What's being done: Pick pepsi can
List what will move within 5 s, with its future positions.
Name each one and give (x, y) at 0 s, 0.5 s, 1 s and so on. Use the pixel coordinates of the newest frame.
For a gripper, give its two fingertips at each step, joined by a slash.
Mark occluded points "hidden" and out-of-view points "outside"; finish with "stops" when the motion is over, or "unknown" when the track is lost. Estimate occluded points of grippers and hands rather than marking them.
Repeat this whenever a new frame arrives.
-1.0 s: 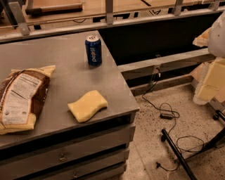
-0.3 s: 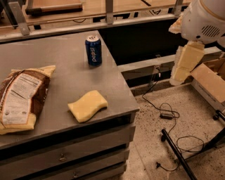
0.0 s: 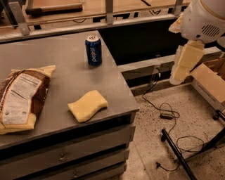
blue pepsi can: (94, 51) (94, 51) (94, 51) (94, 51) (94, 51) (94, 51) (94, 51) (93, 51) (92, 51) (87, 54) (85, 53)
robot gripper: (175, 82)/(170, 29) (155, 60)/(153, 15) (142, 46)/(142, 3) (133, 47)/(131, 7) (124, 48)/(121, 12) (110, 51)/(110, 17) (95, 58)/(97, 27) (87, 63)/(91, 33) (86, 63)/(91, 34) (83, 58)/(85, 40) (80, 56)/(83, 39)

